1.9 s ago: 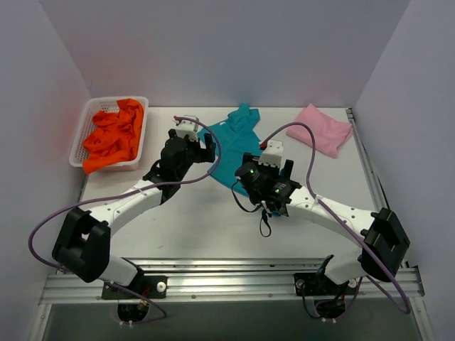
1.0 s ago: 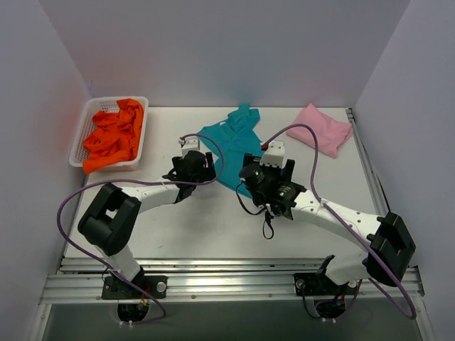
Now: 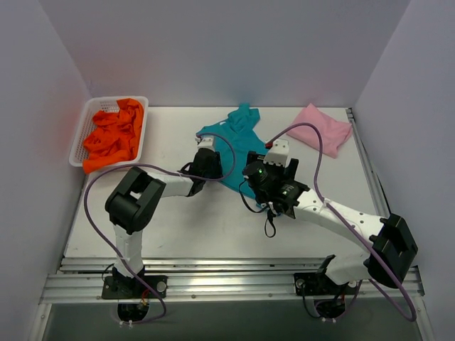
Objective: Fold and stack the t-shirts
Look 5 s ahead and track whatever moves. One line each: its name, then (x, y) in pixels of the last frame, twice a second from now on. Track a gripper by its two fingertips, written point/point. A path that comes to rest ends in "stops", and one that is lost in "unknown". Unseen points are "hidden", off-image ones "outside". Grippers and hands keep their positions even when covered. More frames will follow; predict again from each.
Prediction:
teal t-shirt: (240, 156) (239, 161) (230, 192) (231, 199) (228, 207) (227, 207) (223, 206) (223, 205) (223, 199) (235, 182) (285, 170)
robot's left gripper: (213, 169)/(222, 168) (217, 180)/(217, 180) (207, 233)/(207, 233) (221, 247)/(221, 247) (208, 249)/(208, 249) (205, 249)/(205, 249) (202, 249)/(202, 249) (202, 248)/(202, 248) (202, 246)/(202, 246) (195, 198)/(195, 198) (162, 140)/(162, 140)
robot's right gripper: (258, 166)/(284, 171) (257, 167)/(283, 172) (232, 156)/(257, 159) (205, 144)/(226, 144) (216, 138)/(235, 140) (207, 143)/(226, 144) (220, 142)/(220, 142) (221, 141)/(221, 141) (232, 108)/(232, 108) (284, 104)/(284, 104) (399, 106)/(399, 106)

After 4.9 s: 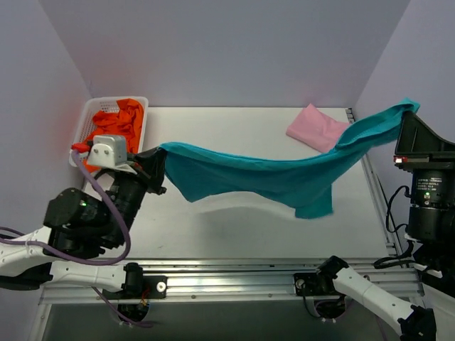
teal t-shirt: (290, 169) (248, 169) (254, 140) (258, 174) (255, 179) (235, 174) (233, 167) stops
robot's left gripper: (165, 147)/(166, 147) (145, 103)/(145, 103) (162, 112)/(162, 112) (134, 122)/(134, 123) (177, 95)/(177, 95) (177, 118)/(181, 117) (156, 101)/(176, 95) (163, 175)/(181, 162) (154, 202)/(168, 185) (158, 195)/(166, 183) (158, 193)/(158, 193)
robot's right gripper: (399, 106)/(399, 106) (342, 74)/(342, 74) (345, 93)/(345, 93) (385, 96)/(385, 96) (292, 66)/(292, 66) (271, 113)/(286, 118) (279, 81)/(300, 89) (269, 127)/(291, 135) (262, 144)/(286, 152) (266, 150)/(290, 158) (268, 154)/(291, 162)

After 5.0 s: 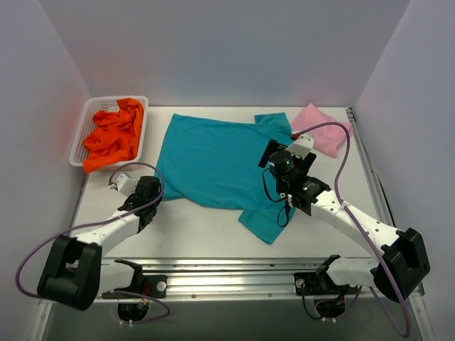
teal t-shirt: (231, 168) (223, 178) (223, 178) (223, 178) (223, 178) (223, 178) (223, 178) (222, 178) (223, 178) (226, 179) (228, 179)
robot's left gripper: (155, 194)/(155, 194) (140, 204)/(140, 204) (137, 218)/(152, 200) (148, 223)/(167, 208) (160, 219)/(181, 209) (160, 218)/(181, 207) (160, 218)/(180, 207) (154, 223)/(175, 210) (144, 230)/(161, 212) (150, 231)/(158, 222) (159, 232)/(167, 224)
robot's right gripper: (269, 155)/(293, 163) (280, 165)/(304, 176) (285, 176)/(308, 188) (258, 223)/(282, 231) (262, 235)/(285, 245) (266, 243)/(284, 253) (264, 242)/(271, 246) (271, 241)/(271, 241) (277, 226)/(277, 226) (287, 219)/(287, 219) (287, 217)/(287, 217)

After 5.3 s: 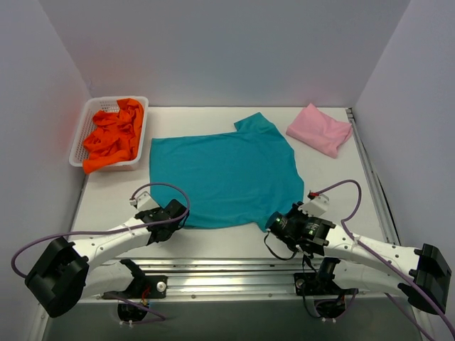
teal t-shirt: (228, 179) (228, 180) (228, 177) (227, 171) (226, 166) (226, 164) (226, 163) (226, 163) (224, 162) stops
orange t-shirt: (114, 136) (114, 136) (114, 136) (114, 136) (114, 133) (116, 127) stops
robot's left gripper: (163, 230)/(169, 225) (168, 227)/(168, 227) (168, 217)/(168, 217) (160, 200)/(160, 200) (155, 175)/(155, 175) (146, 152)/(159, 139) (146, 166)/(158, 155) (152, 173)/(164, 162) (151, 171)/(163, 160) (149, 174)/(160, 163) (157, 200)/(170, 187)
robot's right gripper: (289, 217)/(289, 217) (289, 216)/(289, 216) (288, 212)/(288, 212) (277, 189)/(277, 189) (274, 154)/(275, 155) (268, 122)/(286, 135) (280, 148)/(281, 149) (261, 173)/(261, 173) (254, 170)/(254, 170) (243, 153)/(255, 159) (281, 157)/(300, 171)

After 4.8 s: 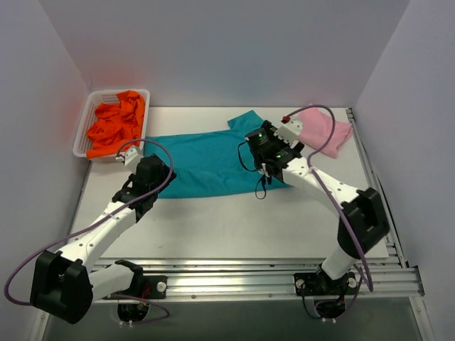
teal t-shirt: (222, 161) (222, 161) (222, 161) (225, 160) (233, 170) (234, 179) stops
robot's left gripper: (158, 181)/(171, 169) (154, 207)/(168, 191) (152, 202)/(161, 189) (158, 194)/(158, 194) (165, 200)/(165, 200) (154, 224)/(167, 209) (146, 172)/(161, 156) (150, 150)/(163, 137) (154, 146)/(167, 134) (156, 151)/(168, 138) (154, 157)/(167, 144)
robot's right gripper: (267, 140)/(287, 153) (285, 179)/(303, 192) (280, 179)/(292, 188) (294, 184)/(294, 184) (309, 189)/(309, 189) (306, 185)/(323, 205) (269, 131)/(289, 142) (261, 121)/(280, 128) (258, 129)/(276, 134) (258, 131)/(259, 131) (265, 132)/(265, 132)

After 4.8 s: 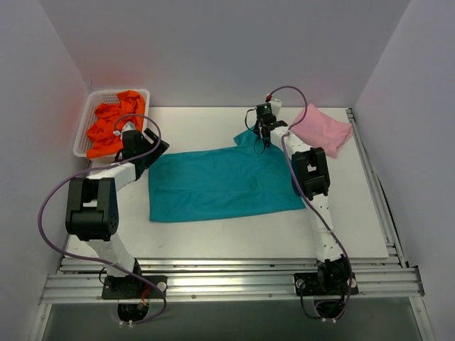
robot's left gripper: (155, 157)/(168, 144) (154, 158)/(166, 146) (160, 154)/(174, 142) (159, 156)/(173, 145) (150, 160)/(164, 151) (163, 119)/(179, 109) (156, 140)/(169, 131) (150, 143)/(164, 133) (157, 147)/(171, 138) (156, 150)/(169, 142) (163, 148)/(166, 146)
robot's right gripper: (261, 131)/(261, 131) (275, 133)/(275, 133) stops

